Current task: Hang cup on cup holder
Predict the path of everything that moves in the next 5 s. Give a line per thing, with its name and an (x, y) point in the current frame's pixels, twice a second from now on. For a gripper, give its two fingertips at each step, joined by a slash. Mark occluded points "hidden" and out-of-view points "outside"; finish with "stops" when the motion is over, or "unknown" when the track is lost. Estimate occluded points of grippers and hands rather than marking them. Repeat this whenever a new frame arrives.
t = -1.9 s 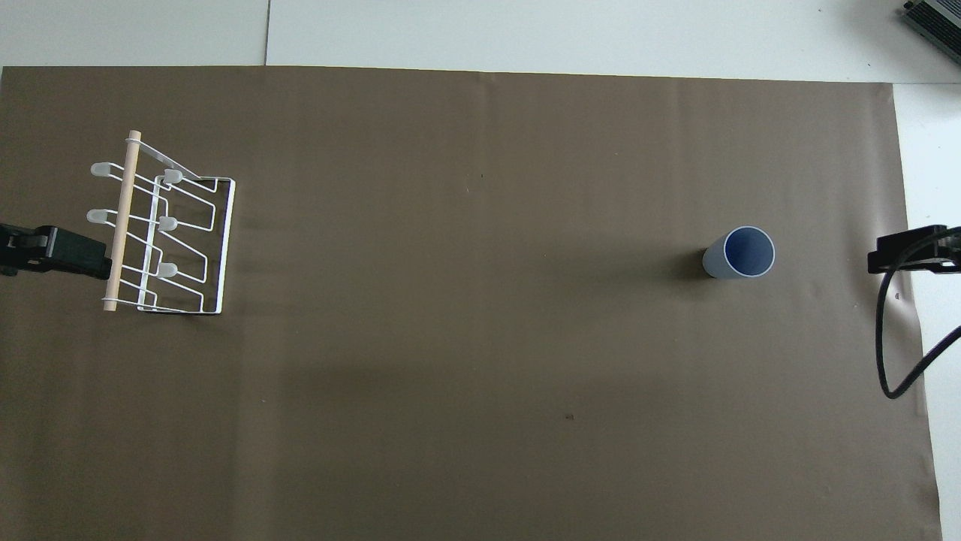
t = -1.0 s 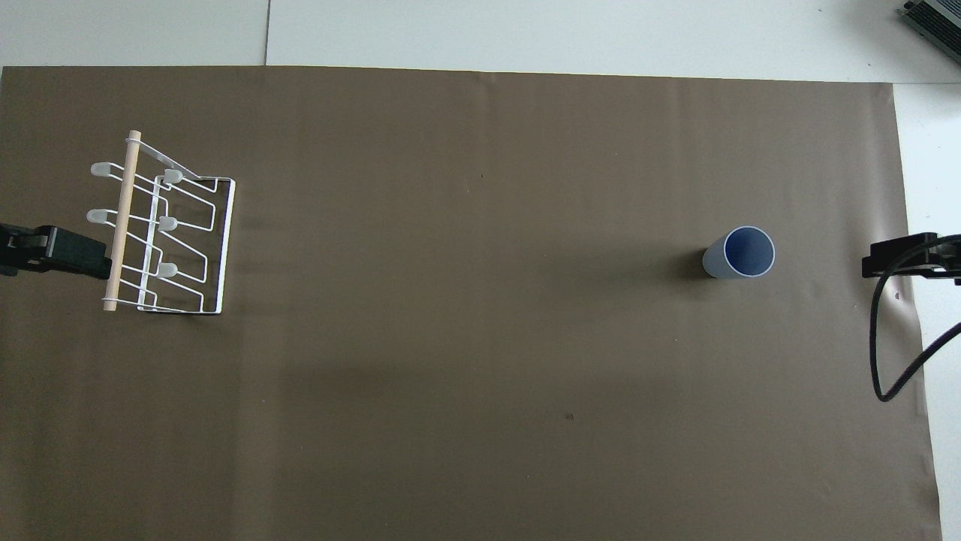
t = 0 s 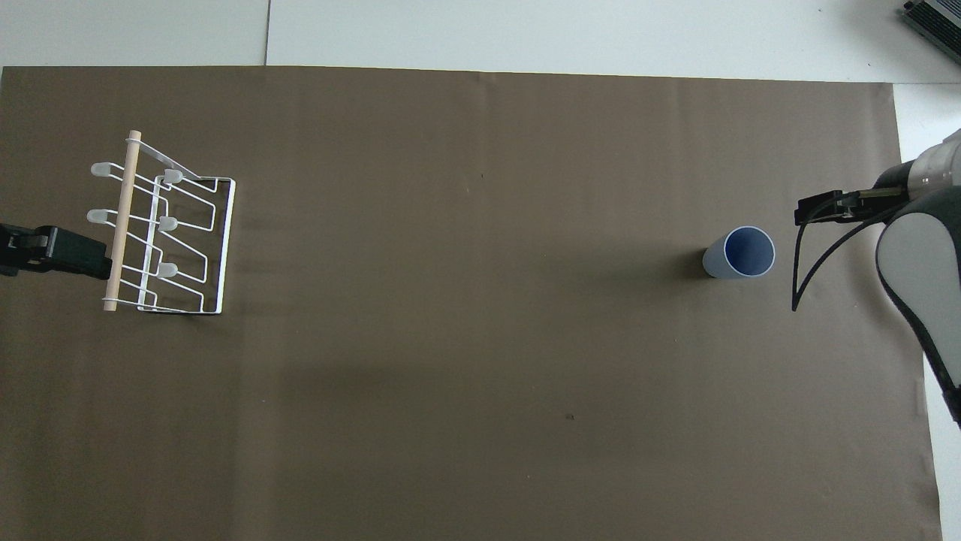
light blue cup: (739, 252) (739, 252) (739, 252) (739, 252) (739, 252) (740, 246) (730, 225) (700, 202) (662, 222) (626, 237) (557, 230)
robot's left gripper: (95, 264)/(7, 262) (95, 264)/(7, 262) (95, 264)/(7, 262) (95, 264)/(7, 262) (101, 264)/(13, 261) (97, 264)/(8, 260) (84, 266)/outside (90, 271)/(3, 263) (119, 269)/(40, 266) (216, 208)/(160, 252) (299, 135)/(272, 219)
robot's right gripper: (863, 217)/(799, 217) (819, 232)/(761, 233) (805, 244)/(750, 246) (801, 244)/(746, 247) (777, 247)/(754, 248) (764, 246)/(762, 247) (760, 222)/(758, 222) (730, 202)/(728, 201) (690, 223)/(689, 222) (664, 240)/(663, 240) (596, 248)/(596, 246)

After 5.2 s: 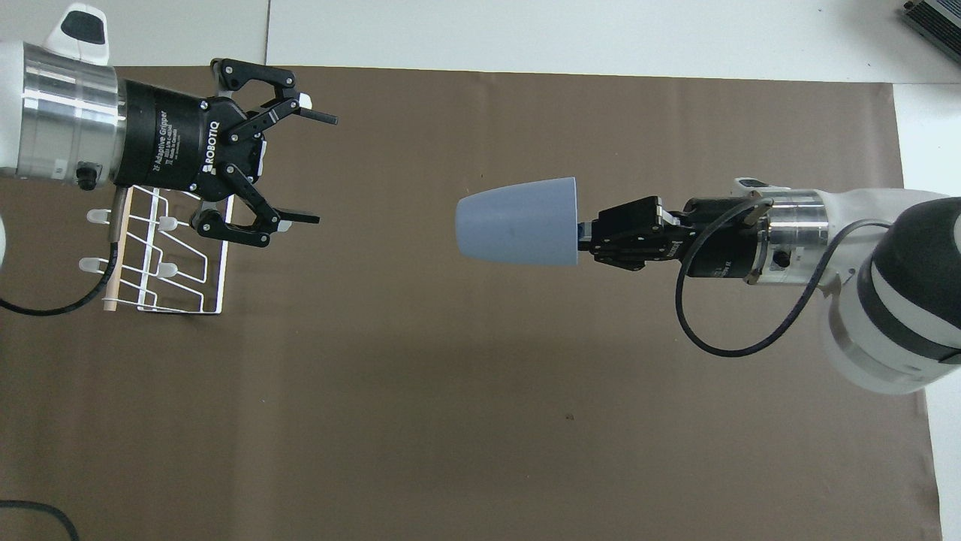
light blue cup: (518, 221) (487, 203) (473, 204) (473, 204) (473, 204) (473, 204) (473, 204) (472, 202) (470, 199) (459, 200) (425, 199)
robot's left gripper: (324, 118)/(308, 209) (393, 125)/(395, 216) (413, 145)/(421, 231) (427, 159)/(435, 243) (427, 159)/(437, 244) (439, 162)/(449, 248) (441, 165)/(451, 236) (442, 166)/(451, 235) (435, 162)/(446, 230) (425, 162)/(435, 230) (390, 160)/(399, 226)
robot's right gripper: (551, 237)/(551, 236) (515, 221)/(516, 219) (501, 227)/(501, 224) (501, 227)/(501, 225) (501, 227)/(501, 225) (501, 227)/(501, 225) (502, 227)/(502, 225) (502, 227)/(503, 225) (504, 239)/(508, 212) (525, 248)/(527, 214) (611, 245)/(590, 219)

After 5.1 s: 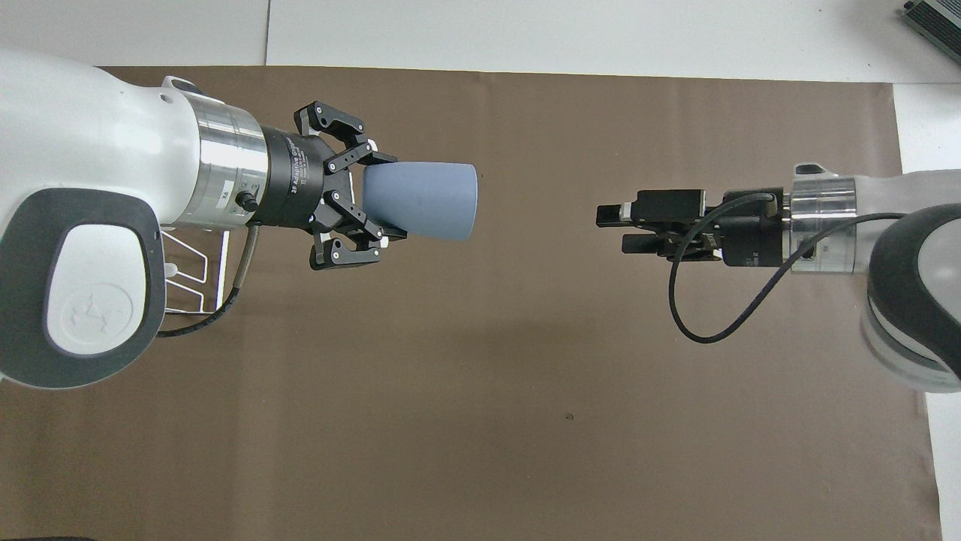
light blue cup: (420, 198) (371, 206) (307, 209) (234, 215) (173, 213) (142, 186) (151, 166) (159, 157) (168, 161) (181, 173) (191, 183)
robot's left gripper: (384, 161)/(393, 226) (336, 166)/(340, 229) (282, 166)/(270, 225) (211, 166)/(182, 217) (159, 175)/(120, 220) (116, 139)/(79, 183) (133, 124)/(99, 166) (138, 114)/(105, 156) (147, 119)/(115, 159) (164, 134)/(132, 172) (175, 150)/(143, 187)
robot's right gripper: (626, 241)/(602, 216) (715, 227)/(663, 220) (785, 206)/(719, 209) (897, 229)/(820, 227) (922, 259)/(844, 243) (947, 268)/(864, 259) outside/(882, 261) (958, 272)/(876, 261) (945, 278)/(864, 269) (932, 276)/(849, 270) (932, 276)/(850, 270)

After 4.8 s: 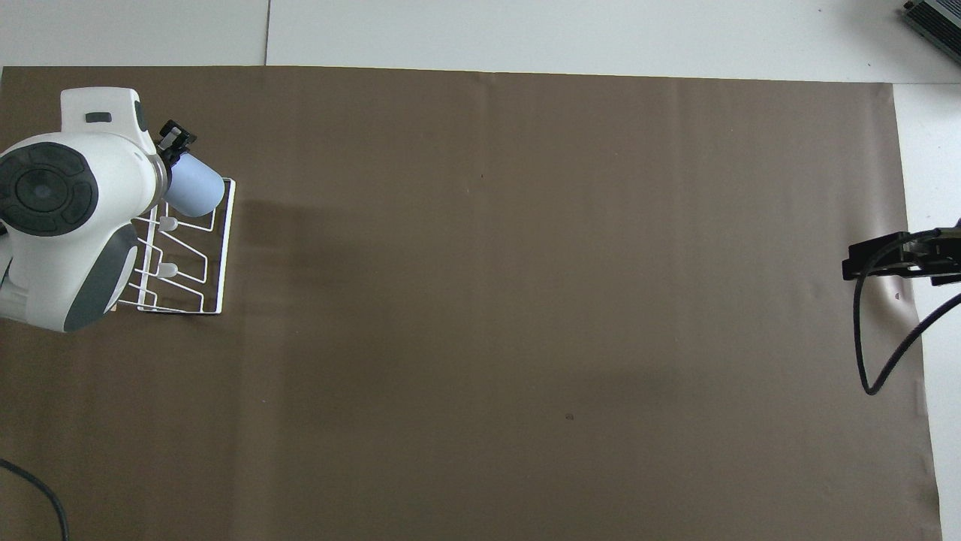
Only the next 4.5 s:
robot's left gripper: (174, 146)/(141, 183) (173, 150)/(141, 187) (170, 144)/(132, 189) (157, 154)/(104, 201) (148, 190)/(71, 219) (131, 215)/(46, 224) (119, 234)/(34, 235) (104, 240)/(21, 244) (100, 234)/(16, 238) (100, 246)/(15, 250)

